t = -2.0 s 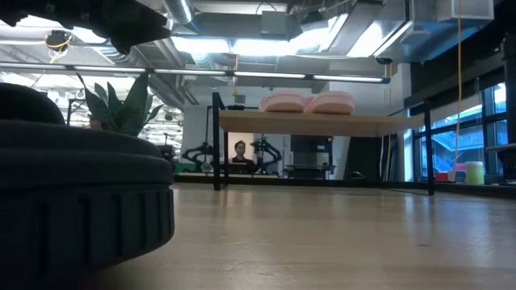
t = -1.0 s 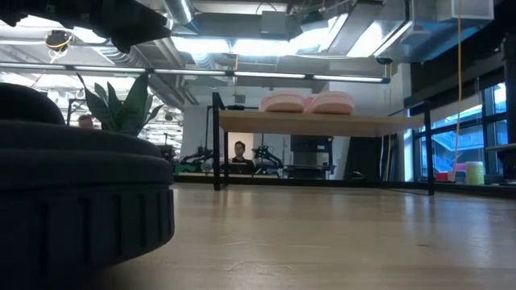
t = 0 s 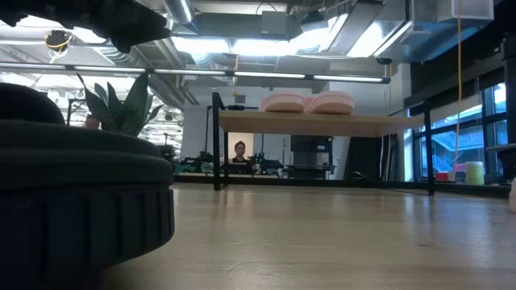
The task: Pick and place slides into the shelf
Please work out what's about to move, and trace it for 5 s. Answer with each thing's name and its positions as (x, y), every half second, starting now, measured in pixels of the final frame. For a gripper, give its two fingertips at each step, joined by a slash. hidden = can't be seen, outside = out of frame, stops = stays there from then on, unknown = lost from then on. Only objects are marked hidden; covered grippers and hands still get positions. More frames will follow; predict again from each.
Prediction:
pink slide sandal: hidden hidden hidden hidden hidden (456, 92) (394, 133) (387, 166) (401, 180) (399, 181) (397, 180)
robot's left gripper: (171, 34)/(168, 25) (171, 34)/(168, 25) (171, 34)/(168, 25) (171, 34)/(168, 25) (171, 34)/(168, 24) (171, 34)/(168, 25) (168, 46)/(164, 38) stops
robot's right gripper: outside outside outside outside outside (428, 102)/(428, 102) (349, 130)/(349, 130) (363, 162)/(363, 162) (386, 176)/(386, 176) (378, 175)/(377, 170) (376, 176)/(376, 166)

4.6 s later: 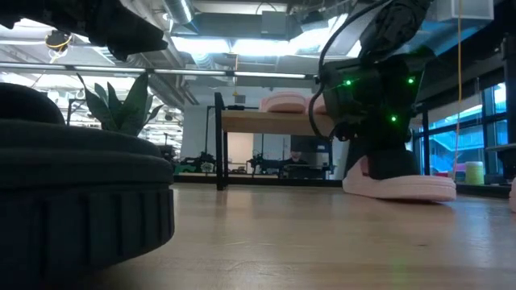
pink slide sandal: (397, 180) (397, 180) (397, 180) (397, 180) (397, 180) (397, 180) (397, 180) (397, 180) (390, 179) (377, 178) (371, 178)
robot's left gripper: (168, 46)/(164, 37) (168, 46)/(164, 37) (168, 46)/(164, 37) (168, 47)/(164, 39) (167, 51)/(163, 43) (164, 58)/(160, 51) stops
robot's right gripper: (378, 176)/(377, 170) (376, 177)/(376, 165) (381, 178)/(379, 160) (390, 158)/(385, 142) (440, 122)/(408, 130) (435, 108)/(407, 127) (461, 138)/(435, 159) (441, 169)/(425, 182) (410, 173)/(402, 181) (387, 179)/(386, 179) (387, 182)/(388, 178)

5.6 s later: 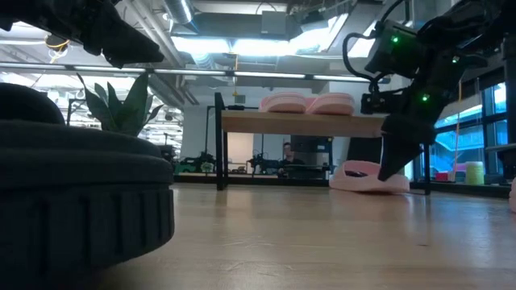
pink slide sandal: (514, 196) (514, 196) (514, 196) (514, 196) (514, 196) (514, 196) (510, 182) (506, 168) (449, 165) (394, 169) (378, 177)
robot's right gripper: (379, 180)/(382, 176) (377, 175)/(379, 170) (419, 93)/(414, 103) outside outside outside outside outside (432, 140)/(432, 139) (368, 159)/(368, 159) (364, 175)/(364, 174)

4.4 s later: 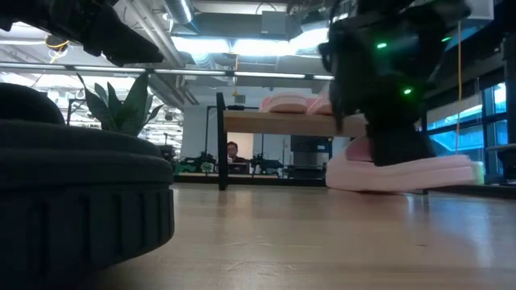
pink slide sandal: (397, 168) (381, 176) (367, 182) (367, 182) (368, 182) (371, 181) (371, 181) (371, 181) (370, 181) (359, 180) (348, 178)
robot's right gripper: (374, 156)/(374, 156) (364, 174)/(364, 174) (357, 175)/(357, 169) (358, 176)/(358, 168) (358, 181)/(357, 161) (359, 162)/(359, 146) (421, 96)/(402, 109) (490, 157)/(449, 175) (436, 172)/(409, 183) (446, 176)/(418, 190) (393, 201)/(380, 200)

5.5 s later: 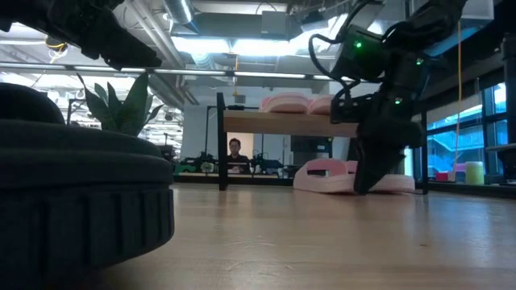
robot's left gripper: (162, 64)/(157, 58) (161, 64)/(157, 58) (161, 66)/(156, 59) (160, 67)/(156, 60) (163, 46)/(153, 33) (200, 46)/(195, 35) (229, 77)/(229, 67) (233, 100)/(235, 94) (230, 104)/(234, 99) (221, 19)/(215, 4) (202, 27)/(198, 14)
robot's right gripper: (357, 194)/(355, 190) (349, 191)/(349, 188) (346, 190)/(348, 187) (311, 135)/(310, 141) (280, 71)/(276, 83) (328, 50)/(320, 63) (360, 27)/(348, 45) (362, 35)/(351, 51) (363, 36)/(351, 53) (365, 30)/(355, 47) (388, 60)/(399, 58)

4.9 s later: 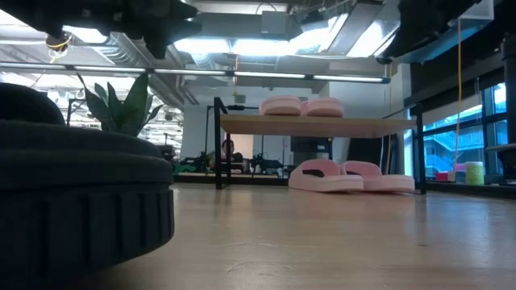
pink slide sandal: (374, 178) (374, 178) (374, 178) (373, 178) (366, 178) stops
wooden shelf with black frame: (317, 139) (317, 139) (317, 139) (310, 139) (297, 139) stops
robot's left gripper: (203, 29)/(198, 16) outside outside outside outside outside outside outside outside outside (42, 53)/(31, 41)
robot's right gripper: (384, 57)/(393, 56) (398, 87)/(413, 82) (390, 116)/(405, 110) (376, 118)/(391, 116) (359, 112)/(374, 113) (368, 83)/(382, 84) (375, 35)/(381, 44) (364, 73)/(368, 82) (364, 87)/(368, 95) (367, 81)/(368, 90) (371, 79)/(371, 89)

